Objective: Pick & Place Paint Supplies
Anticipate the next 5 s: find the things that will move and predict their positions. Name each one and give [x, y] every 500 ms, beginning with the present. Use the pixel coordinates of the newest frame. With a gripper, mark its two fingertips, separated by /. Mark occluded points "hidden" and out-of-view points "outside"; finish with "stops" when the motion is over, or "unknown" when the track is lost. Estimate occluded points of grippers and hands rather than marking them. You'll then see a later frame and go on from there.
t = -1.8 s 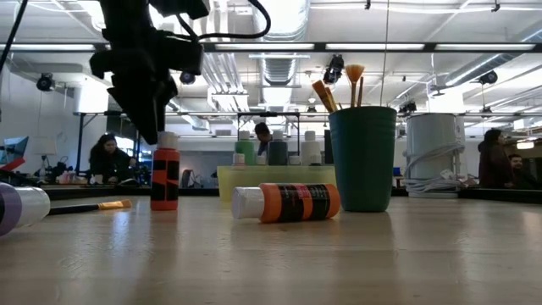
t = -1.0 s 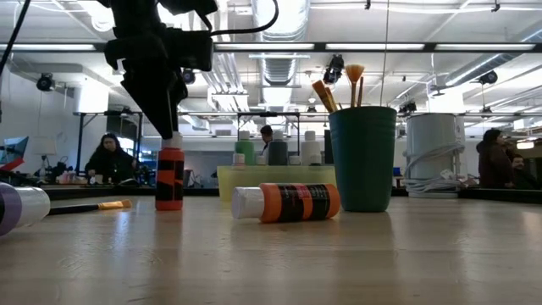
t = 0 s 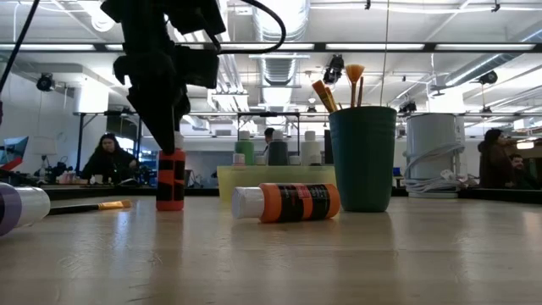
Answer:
red paint bottle: [171, 172] [180, 157] [190, 143] [203, 132] [232, 136] [262, 141] [267, 150] [265, 161] [264, 171] [263, 176] [263, 176]
robot's left gripper: [176, 154]/[172, 151] [176, 152]/[172, 149] [177, 149]/[176, 146] [212, 98]/[216, 91] [256, 89]/[264, 84] [262, 120]/[270, 118] [262, 137]/[270, 137] [260, 148]/[268, 148] [258, 155]/[266, 155] [258, 161]/[266, 161] [257, 160]/[269, 161]
robot's right gripper: outside outside outside outside outside/[382, 1] outside/[393, 0] outside/[395, 6] [388, 2]/[398, 9] stops

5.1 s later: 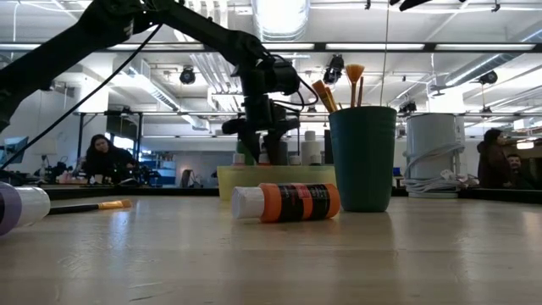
robot's left gripper: [257, 160]/[270, 160] [255, 150]/[267, 150] [249, 106]/[261, 104] [199, 61]/[209, 55] [139, 104]/[151, 100] [114, 155]/[126, 151] [116, 189]/[128, 184] [125, 196]/[137, 191] [120, 207]/[133, 202] [120, 207]/[128, 204] [124, 204]/[124, 204]

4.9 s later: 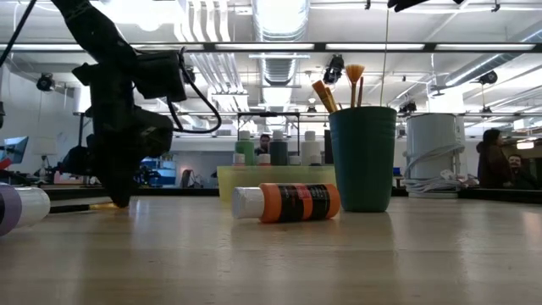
black-handled paintbrush: [72, 208] [107, 175] [207, 69] [267, 5] hidden hidden hidden hidden [350, 9] [364, 27] [369, 55]
robot's left gripper: [123, 205]/[124, 205] [160, 172]/[160, 172] [262, 35]/[262, 35] outside outside outside outside outside outside outside [174, 15]/[191, 6]
robot's right gripper: [388, 8]/[393, 11] [389, 8]/[394, 12] outside outside outside outside outside outside outside [350, 4]/[350, 4] [356, 20]/[356, 20]

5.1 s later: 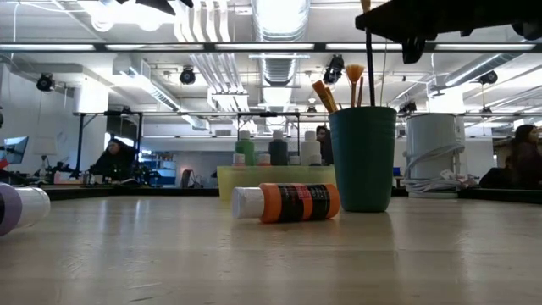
black-handled paintbrush: [370, 61] [366, 86] [363, 111] [359, 136] [358, 138] [354, 143] stops
robot's right gripper: [354, 23]/[354, 23] [336, 55]/[336, 56] [331, 76]/[331, 76] [336, 100]/[337, 100] [335, 98]/[336, 99] [333, 83]/[337, 91] outside outside outside outside/[255, 22] [298, 89]/[275, 102]

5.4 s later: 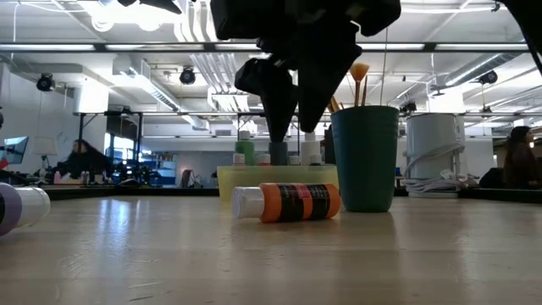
robot's left gripper: [179, 12]/outside [179, 12]/outside [179, 13]/[194, 0] [180, 13]/[195, 1] [181, 14]/[196, 2] [183, 15]/[198, 1] [187, 4]/outside outside outside outside outside
robot's right gripper: [306, 126]/[279, 137] [289, 126]/[268, 135] [296, 176]/[274, 178] [285, 193]/[268, 193] [281, 204]/[267, 204] [287, 216]/[271, 215] [247, 137]/[241, 140] outside outside outside outside

